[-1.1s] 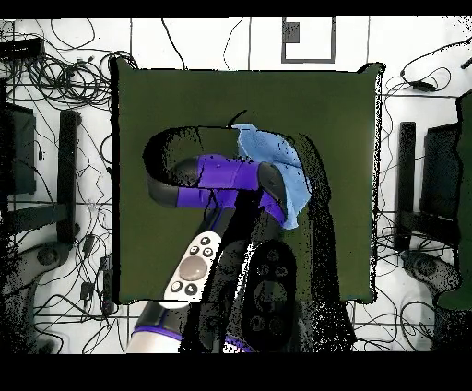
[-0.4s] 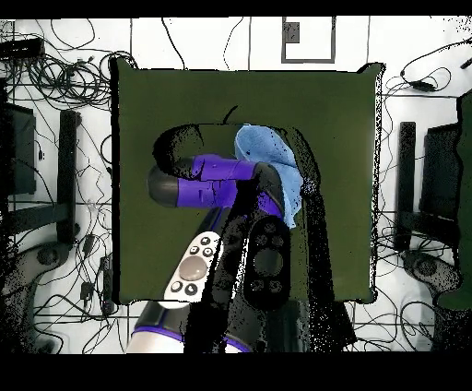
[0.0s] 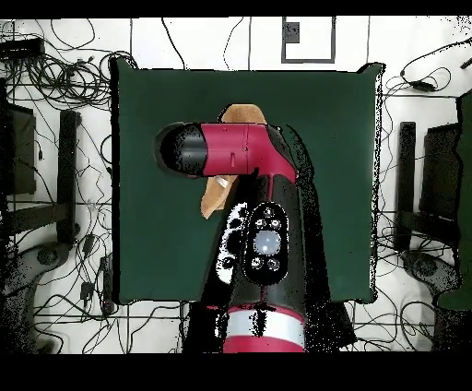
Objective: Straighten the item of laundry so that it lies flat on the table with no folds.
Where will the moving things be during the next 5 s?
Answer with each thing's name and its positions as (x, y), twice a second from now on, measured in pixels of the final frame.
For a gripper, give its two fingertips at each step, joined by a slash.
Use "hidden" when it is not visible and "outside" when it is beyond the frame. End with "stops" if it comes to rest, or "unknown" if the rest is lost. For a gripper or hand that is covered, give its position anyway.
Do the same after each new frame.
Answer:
tan towel: (246, 162) (246, 162) (246, 162) (246, 162) (246, 162) (246, 162) (246, 162) (245, 161) (239, 157) (232, 153) (231, 151)
gripper: (225, 141)/(225, 141) (218, 140)/(218, 140) (216, 139)/(216, 139) (211, 136)/(211, 136) (197, 133)/(197, 133) (192, 132)/(192, 132) (192, 134)/(192, 134) (191, 133)/(191, 133) (204, 123)/(204, 123) (208, 114)/(208, 114) (187, 122)/(187, 122)

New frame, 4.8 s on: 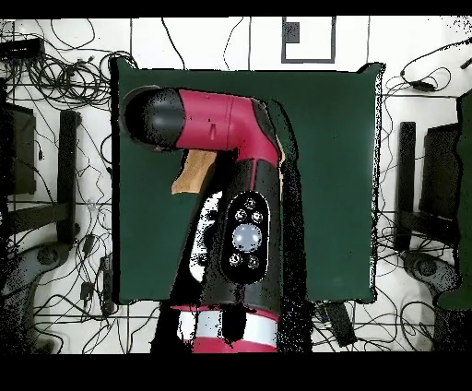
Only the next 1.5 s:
gripper: (199, 117)/(199, 117) (181, 126)/(181, 126) (184, 130)/(184, 130) (187, 134)/(187, 134)

